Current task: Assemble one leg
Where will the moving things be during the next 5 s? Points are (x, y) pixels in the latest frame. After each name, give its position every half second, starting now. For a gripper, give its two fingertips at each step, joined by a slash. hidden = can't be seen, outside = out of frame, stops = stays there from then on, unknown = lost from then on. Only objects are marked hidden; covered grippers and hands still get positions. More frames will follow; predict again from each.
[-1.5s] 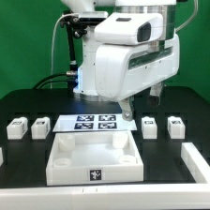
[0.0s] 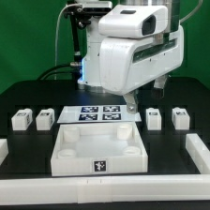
white square tabletop: (99, 148) (99, 148) (99, 148) (102, 149) (107, 150) (121, 152) (135, 154) (148, 157) (150, 157) stops
gripper: (136, 110)/(155, 99) (118, 109)/(120, 97) (102, 129)/(97, 117) (101, 135)/(97, 124) (99, 130)/(98, 129) (99, 130)/(98, 129) (123, 134)/(122, 133) (139, 138)/(138, 137) (141, 138)/(141, 137) (142, 142)/(140, 134) (142, 147)/(138, 131)

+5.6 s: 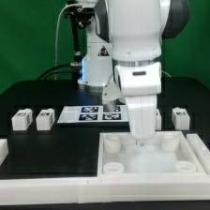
white table leg with tags: (181, 118) (181, 118) (181, 118) (181, 118) (181, 118) (181, 118) (181, 118) (182, 118) (183, 118) (182, 111) (180, 94)
gripper: (142, 140)/(140, 125) (159, 113)/(173, 102) (167, 109)/(193, 102) (170, 109)/(200, 105) (168, 108)/(198, 104) (170, 112)/(200, 109) (172, 116)/(201, 114) (173, 120)/(198, 118) (179, 119)/(192, 119) (178, 119)/(191, 118) (173, 91)/(188, 88)

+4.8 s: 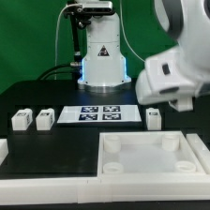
white square tabletop: (150, 157) (150, 157) (150, 157) (150, 157) (150, 157) (150, 157) (150, 157) (150, 157) (152, 157) (154, 157) (155, 157)
white table leg with tags: (180, 101) (179, 83) (176, 86) (176, 78) (181, 102) (186, 120) (191, 134) (189, 140) (189, 145) (190, 147) (191, 147)
gripper: (176, 102)/(189, 100) (172, 82)/(187, 79) (167, 76)/(184, 74) (166, 66)/(184, 64) (167, 88)/(186, 86) (181, 116)/(200, 113) (181, 126)/(199, 123) (178, 128)/(196, 124) (177, 137)/(195, 134) (178, 138)/(201, 134) (170, 139)/(208, 132)

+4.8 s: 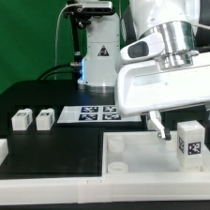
gripper: (170, 139)/(208, 132) (170, 139)/(208, 132) (172, 127)/outside (172, 132)/outside (173, 143)/outside (181, 140)/(201, 136) (178, 138)/(195, 141) (185, 136)/(194, 144) (185, 134)/(196, 146) (174, 138)/(208, 144) (172, 141)/outside

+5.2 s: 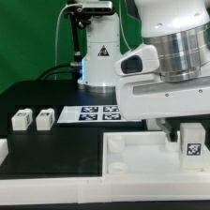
gripper: (174, 141)/outside (182, 139)/(200, 142) (185, 139)/(197, 144) (178, 138)/outside (169, 144)/outside (176, 144)/(205, 138) (180, 142)/(199, 142) (186, 140)/(195, 146) (187, 138)/(199, 149) (180, 136)/outside (176, 142)/outside

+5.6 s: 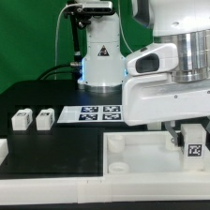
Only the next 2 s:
gripper: (184, 145)/(203, 143) (184, 143)/(202, 146) (192, 141)/(199, 148) (196, 141)/(196, 149) (197, 138)/(195, 154)

